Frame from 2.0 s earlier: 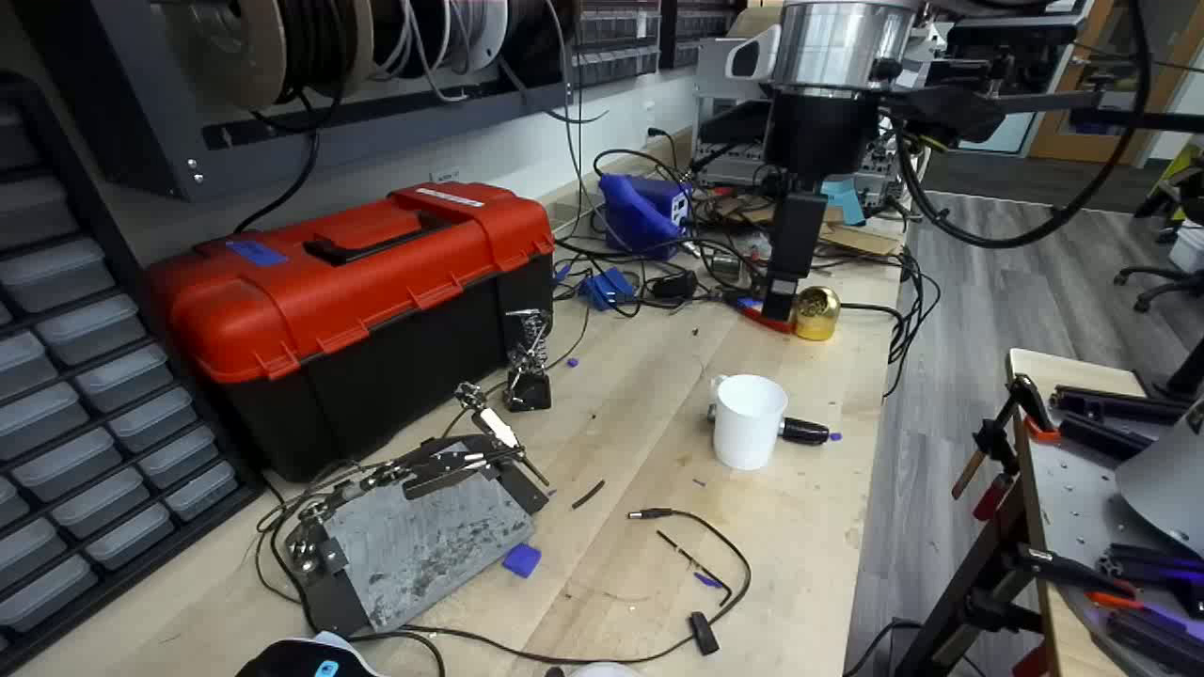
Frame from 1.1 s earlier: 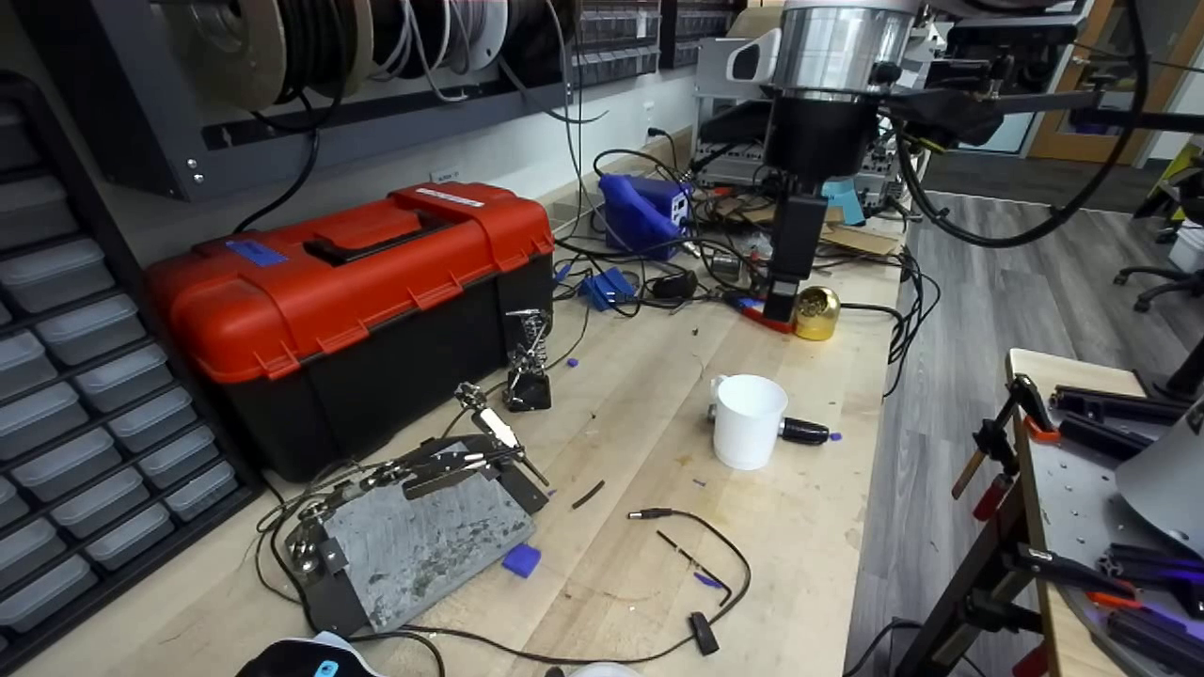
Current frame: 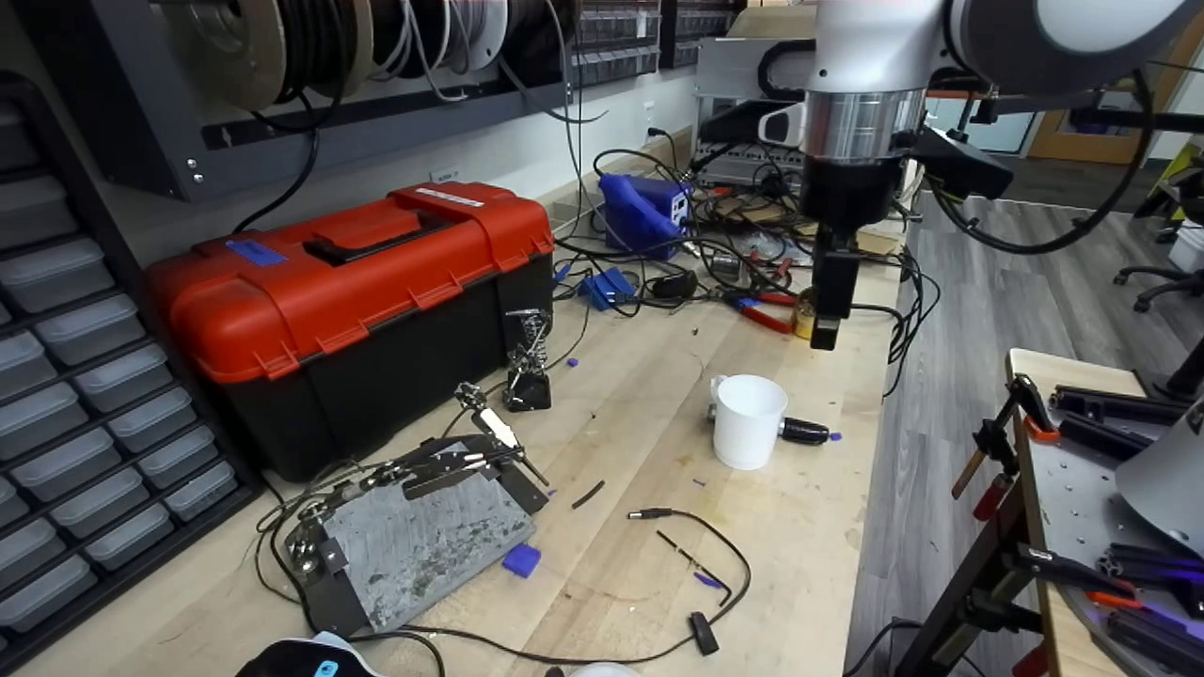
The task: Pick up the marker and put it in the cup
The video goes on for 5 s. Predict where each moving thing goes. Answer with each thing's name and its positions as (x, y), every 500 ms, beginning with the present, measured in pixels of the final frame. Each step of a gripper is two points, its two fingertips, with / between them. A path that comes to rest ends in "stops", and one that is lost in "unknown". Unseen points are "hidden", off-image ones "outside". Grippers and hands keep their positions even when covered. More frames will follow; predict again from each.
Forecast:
gripper: (818, 304)/(820, 344) (837, 312)/(842, 353) (849, 314)/(856, 356) (841, 332)/(847, 376) (822, 350)/(827, 395) (814, 370)/(821, 415) (808, 381)/(817, 428) (809, 397)/(820, 444) (810, 409)/(825, 457) (812, 420)/(828, 469) (791, 406)/(803, 454)

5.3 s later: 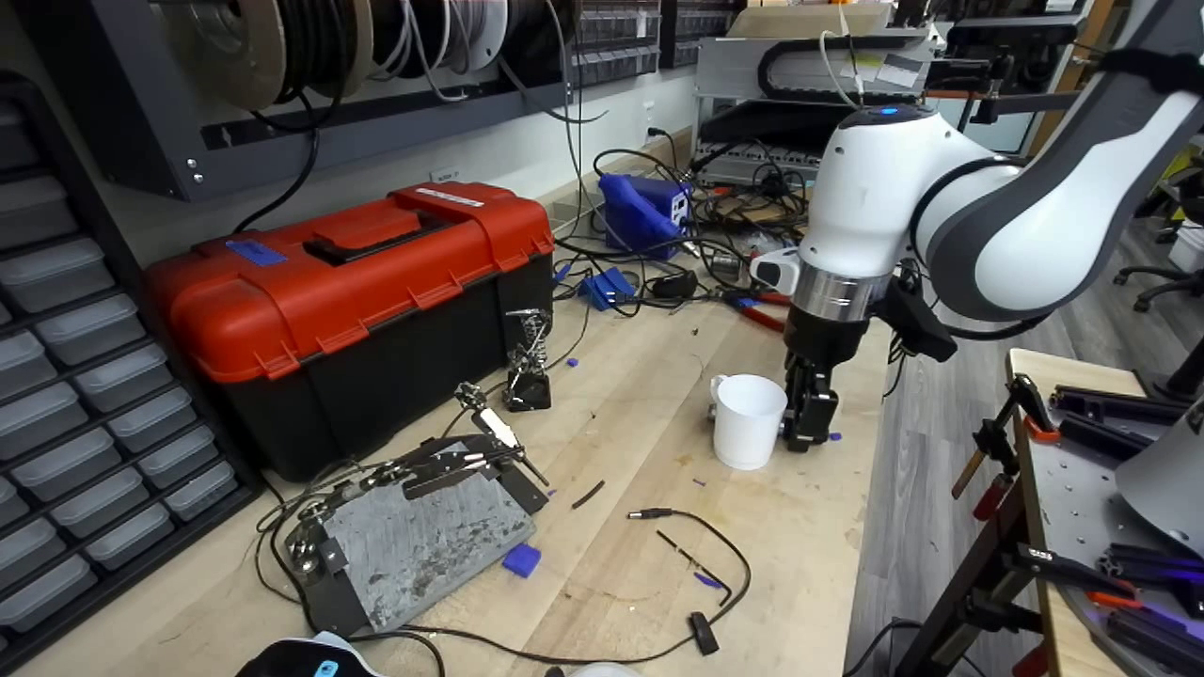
grey marker with black cap: (769, 423) (769, 419) (769, 404) (771, 371) (763, 327) (766, 311) (785, 301) (817, 312) (828, 319) (813, 314) (802, 315)
gripper: (788, 407)/(796, 446) (787, 419)/(789, 435) (789, 410)/(790, 424) (792, 372)/(792, 386) (784, 329)/(784, 343) (786, 308)/(784, 321) (808, 303)/(807, 315) (846, 308)/(848, 319) (859, 317)/(863, 329) (840, 301)/(843, 311) (825, 305)/(827, 315)

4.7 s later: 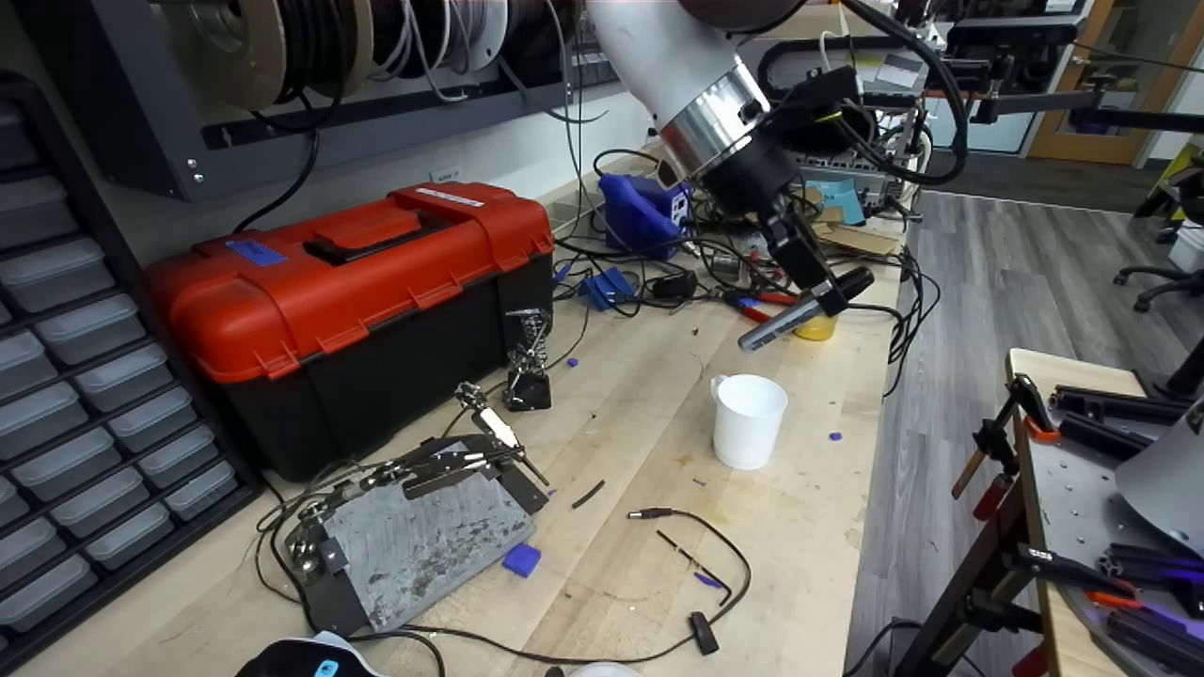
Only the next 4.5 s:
grey marker with black cap: (805, 310) (800, 318) (794, 326) (790, 334) (794, 340) (806, 352) (812, 362) (792, 382) (770, 401) (768, 404)
gripper: (833, 300)/(836, 311) (821, 309)/(823, 319) (819, 316)/(820, 328) (816, 319)/(816, 331) (818, 327)/(818, 339) (835, 340)/(835, 352) (838, 349)/(838, 361) (831, 352)/(832, 370) (804, 344)/(802, 380) (746, 324)/(744, 368)

